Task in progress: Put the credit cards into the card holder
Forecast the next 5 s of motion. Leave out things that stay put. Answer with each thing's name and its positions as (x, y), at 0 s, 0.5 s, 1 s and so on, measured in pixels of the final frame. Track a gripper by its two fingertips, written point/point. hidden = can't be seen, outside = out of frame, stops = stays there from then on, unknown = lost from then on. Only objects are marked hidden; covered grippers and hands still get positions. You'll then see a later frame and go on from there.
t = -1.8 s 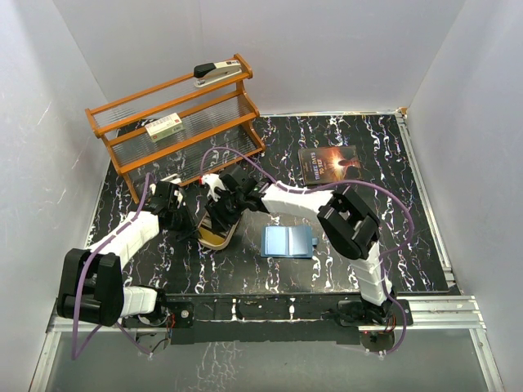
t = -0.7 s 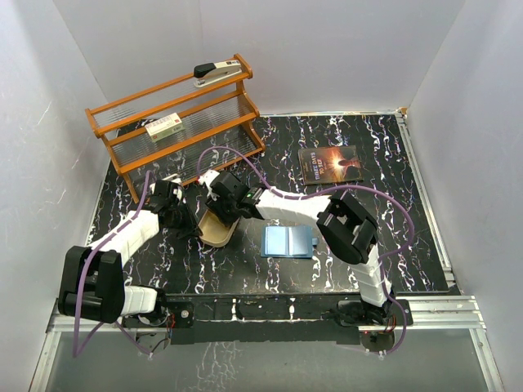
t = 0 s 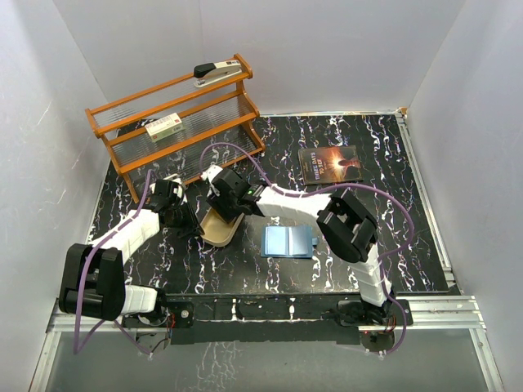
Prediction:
stack of credit cards: (224, 218) (223, 219) (223, 220) (222, 220) (221, 222) (220, 224) stops
robot's right gripper: (225, 215)/(237, 203) (225, 215)/(238, 202) (225, 211)/(233, 203) (227, 211)/(234, 203) (226, 214)/(233, 207) (226, 213)/(228, 212) (222, 221)/(235, 208) (220, 227)/(238, 207) (222, 220)/(236, 205) (226, 211)/(230, 206) (221, 220)/(240, 200)

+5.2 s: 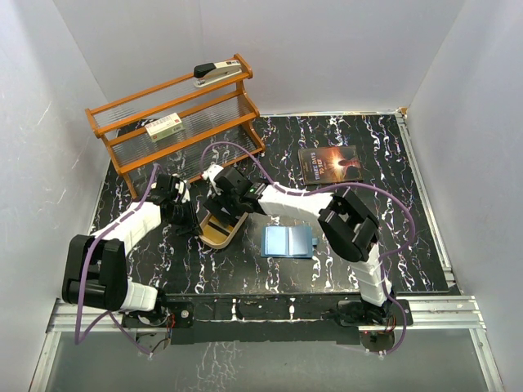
robot's left gripper: (200, 234)/(202, 233) (200, 234)/(202, 233) (201, 232)/(204, 231) (203, 232)/(205, 231) (203, 231)/(206, 230) (204, 231)/(206, 230) (202, 223)/(207, 220) (200, 236)/(203, 233) (204, 236)/(206, 234) stops
robot's right gripper: (221, 219)/(240, 199) (220, 222)/(239, 203) (214, 228)/(231, 213) (212, 230)/(227, 218) (214, 231)/(225, 223) (217, 230)/(224, 224) (221, 231)/(228, 224) (222, 235)/(229, 226) (218, 241)/(228, 229) (214, 242)/(227, 228) (212, 240)/(226, 227)

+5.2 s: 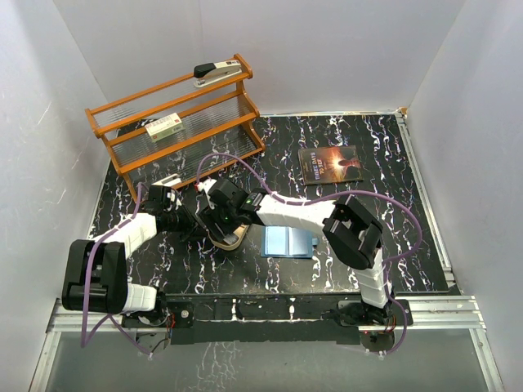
black credit card: hidden hidden hidden (223, 230) (224, 229) (235, 228) (254, 227) (264, 206) (265, 206) (264, 208) (267, 217)
robot's left gripper: (206, 235)/(208, 233) (206, 233)/(208, 231) (206, 232)/(208, 230) (206, 231)/(208, 230) (205, 232)/(208, 229) (201, 212)/(207, 208) (225, 211)/(231, 206) (245, 209)/(248, 202) (257, 203)/(257, 201) (258, 200)/(258, 200) (259, 217)/(259, 216)
robot's right gripper: (213, 238)/(225, 227) (216, 234)/(224, 228) (213, 236)/(223, 229) (214, 233)/(220, 229) (217, 227)/(220, 226) (226, 216)/(228, 215) (255, 223)/(256, 222) (269, 201)/(270, 202) (268, 201)/(270, 201) (271, 215)/(283, 218) (289, 230)/(305, 230)

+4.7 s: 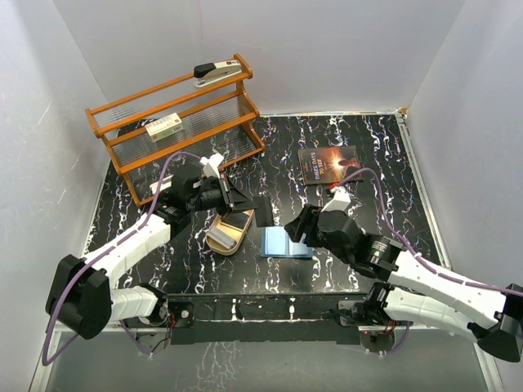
black credit card: (263, 212) (271, 222) (279, 233) (283, 238) stops
robot's left gripper: (257, 205)/(258, 205) (265, 225)/(265, 224) (276, 228)/(277, 227) (279, 231)/(280, 230) (279, 234)/(280, 233) (277, 235)/(278, 235) (277, 236)/(278, 235) (278, 234)/(279, 233) (282, 234)/(283, 234) (283, 234)/(287, 232) (277, 232)/(286, 230)
robot's right gripper: (286, 226)/(303, 228) (296, 230)/(307, 230) (300, 230)/(306, 230) (305, 236)/(309, 236) (305, 236)/(308, 236) (305, 236)/(308, 236) (305, 236)/(308, 236) (305, 236)/(308, 236) (305, 236)/(308, 236) (304, 238)/(311, 239) (307, 244)/(311, 244)

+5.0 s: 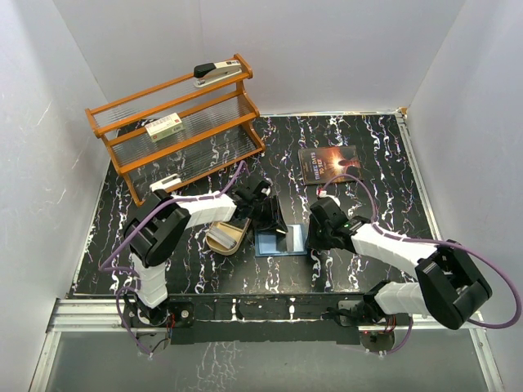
robot's left gripper: (277, 232)/(286, 230) (268, 233)/(282, 230) (264, 231)/(280, 229) (264, 234)/(280, 231) (270, 238)/(286, 234) (278, 240)/(293, 236) (278, 239)/(293, 236) (250, 212)/(268, 208) (201, 209)/(212, 204) (193, 239)/(198, 236) (203, 242)/(207, 239)
robot's right gripper: (307, 244)/(311, 245) (304, 245)/(307, 246) (303, 234)/(307, 235) (300, 234)/(308, 234) (303, 239)/(306, 239) (302, 240)/(305, 240) (305, 242)/(311, 243) (297, 224)/(312, 225) (266, 223)/(282, 221) (225, 232)/(244, 226) (211, 243)/(231, 233)

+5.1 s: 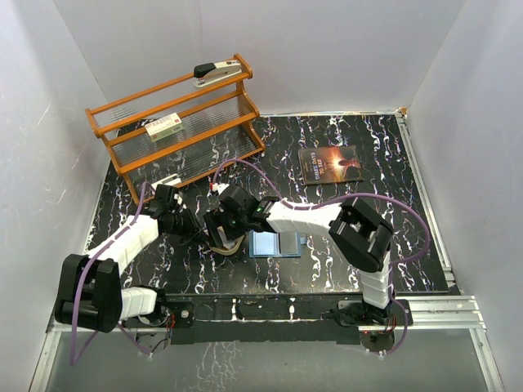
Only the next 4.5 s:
black credit card: hidden hidden hidden (222, 233) (223, 230) (224, 226) (233, 218) (248, 222) (277, 234) (283, 237)
robot's left gripper: (204, 242)/(208, 239) (205, 242)/(209, 239) (205, 242)/(208, 239) (204, 242)/(208, 239) (203, 243)/(208, 239) (197, 239)/(205, 233) (199, 226)/(208, 220) (218, 226)/(225, 223) (252, 238)/(255, 238) (251, 245)/(254, 245)
robot's right gripper: (211, 244)/(231, 234) (212, 244)/(227, 236) (213, 241)/(224, 235) (217, 237)/(223, 234) (219, 231)/(222, 229) (228, 226)/(229, 225) (235, 221)/(236, 220) (264, 222)/(266, 222) (288, 234)/(290, 234) (285, 236)/(286, 237)

